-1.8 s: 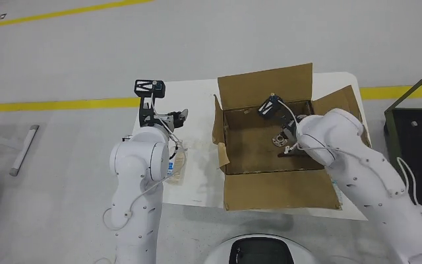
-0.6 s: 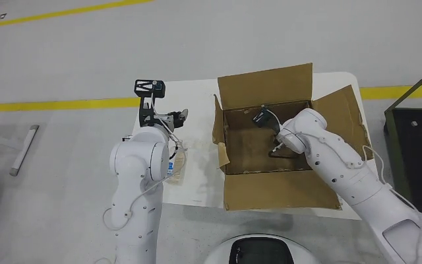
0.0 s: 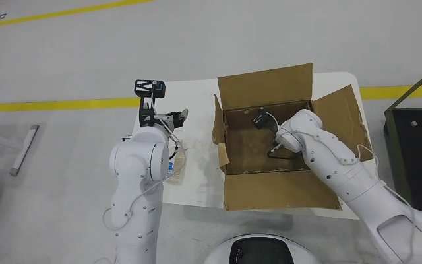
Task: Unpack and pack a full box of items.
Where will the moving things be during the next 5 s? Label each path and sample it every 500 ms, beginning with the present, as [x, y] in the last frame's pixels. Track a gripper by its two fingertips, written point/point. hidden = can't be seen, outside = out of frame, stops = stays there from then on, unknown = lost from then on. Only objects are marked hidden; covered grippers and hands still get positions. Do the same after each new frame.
round metal flange: hidden hidden hidden hidden [265, 129] [258, 127] [258, 122] [275, 117] [311, 125] [347, 133] hidden
robot's right gripper: [274, 144]/[285, 133] [274, 145]/[285, 134] [274, 145]/[285, 134] [277, 140]/[280, 138] [272, 134]/[275, 132] [255, 126]/[257, 125] [255, 126]/[256, 126] [297, 91]/[296, 91] [398, 75]/[397, 76] [381, 120]/[385, 120] [357, 143]/[361, 143]

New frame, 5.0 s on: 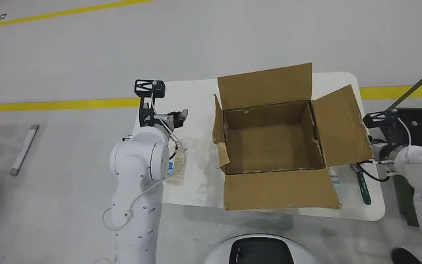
robot's left gripper: [145, 110]/[190, 113] [145, 110]/[190, 113] [145, 110]/[190, 113] [145, 110]/[190, 113] [145, 110]/[190, 113] [146, 111]/[191, 114] [167, 147]/[201, 163] [165, 149]/[199, 163] [156, 156]/[190, 159] [158, 161]/[191, 164] [168, 166]/[186, 167]
robot's right gripper: [357, 143]/[361, 143] [345, 144]/[349, 143] [336, 144]/[348, 141] [343, 128]/[374, 125] [401, 94]/[402, 94] [404, 78]/[404, 78] [392, 79]/[393, 79] [388, 81]/[388, 81] stops

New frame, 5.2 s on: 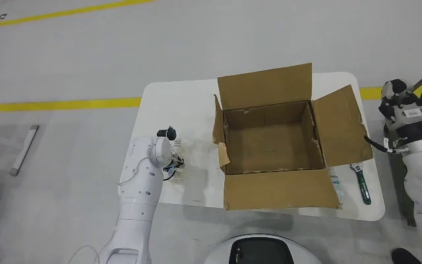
open cardboard box: [278, 139] [278, 139] [278, 139] [267, 142] [257, 146] [258, 146] stops
clear bottle with blue and white label: [175, 164] [172, 133] [168, 102] [173, 95] [182, 97] [199, 112] [217, 127] [228, 138] [213, 134] [197, 132] [205, 130]
robot's left gripper: [169, 166]/[183, 166] [162, 139]/[178, 136] [159, 105]/[175, 101] [166, 107]/[182, 104] [186, 101]/[201, 98] [230, 131]/[244, 129] [234, 145]/[248, 144] [223, 144]/[237, 142] [210, 142]/[225, 139] [188, 139]/[201, 134] [192, 138]/[205, 133]
robot's right gripper: [382, 82]/[388, 81] [367, 90]/[408, 91] [346, 104]/[377, 105] [343, 113]/[344, 113] [325, 115]/[325, 115] [325, 113]/[326, 113] [328, 113]/[328, 112] [330, 114]/[330, 114] stops

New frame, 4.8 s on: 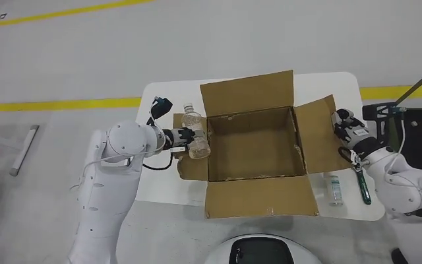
clear bottle with blue and white label: [195, 133] [219, 125] [248, 136] [250, 143] [247, 146] [237, 144] [234, 145] [233, 148] [232, 150] [232, 153] [233, 154]
robot's left gripper: [190, 140]/[203, 134] [213, 133]/[228, 131] [240, 146]/[257, 145] [240, 146]/[257, 146] [240, 151]/[256, 148] [232, 151]/[248, 148] [228, 153]/[244, 151] [217, 150]/[254, 147] [228, 125]/[272, 122] [204, 116]/[247, 108] [200, 116]/[240, 104]
robot's right gripper: [332, 113]/[332, 113] [324, 114]/[344, 112] [356, 99]/[403, 96] [361, 94]/[399, 86] [377, 86]/[377, 86] [376, 87]/[377, 87] [376, 86]/[376, 86] [377, 88]/[377, 88] [394, 95]/[394, 95] [391, 128]/[391, 128] [385, 130]/[386, 130]

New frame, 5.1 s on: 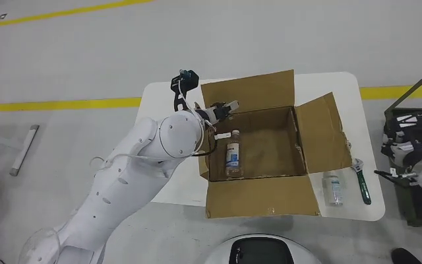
green-handled adjustable wrench: [361, 181] [361, 181] [361, 181] [361, 181] [361, 181] [361, 181] [361, 181] [361, 181] [361, 181] [361, 178] [369, 151]
robot's left gripper: [200, 116]/[240, 104] [200, 116]/[240, 104] [200, 116]/[240, 104] [200, 116]/[240, 104] [200, 116]/[240, 104] [200, 116]/[240, 104] [200, 116]/[240, 104] [200, 116]/[240, 104] [200, 116]/[240, 104] [200, 116]/[240, 104] [193, 107]/[233, 92]
robot's right gripper: [383, 135]/[383, 135] [377, 165]/[378, 165] [357, 177]/[399, 164] [354, 186]/[402, 175] [354, 186]/[384, 179] [350, 185]/[373, 181] [354, 184]/[372, 182] [355, 184]/[370, 181] [354, 183]/[368, 181] [360, 178]/[361, 177] [367, 150]/[368, 150]

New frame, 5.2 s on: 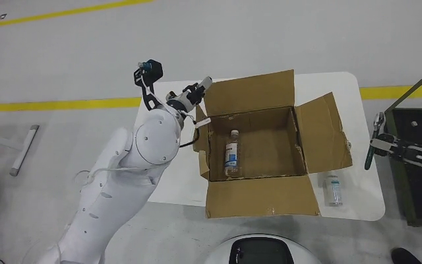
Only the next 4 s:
green-handled adjustable wrench: [374, 141] [358, 143] [311, 142] [290, 142] [281, 142] [273, 143] [275, 146] [277, 150] [278, 153]
robot's left gripper: [176, 100]/[213, 79] [144, 109]/[175, 83] [143, 110]/[174, 84] [135, 112]/[163, 84] [127, 115]/[154, 86] stops
robot's right gripper: [371, 142]/[371, 142] [355, 145]/[355, 145] [309, 143]/[309, 143] [290, 146]/[291, 146] [274, 141]/[275, 141] [269, 144]/[270, 143] [274, 146]/[275, 146] [274, 152]/[275, 151] [266, 154]/[281, 149]

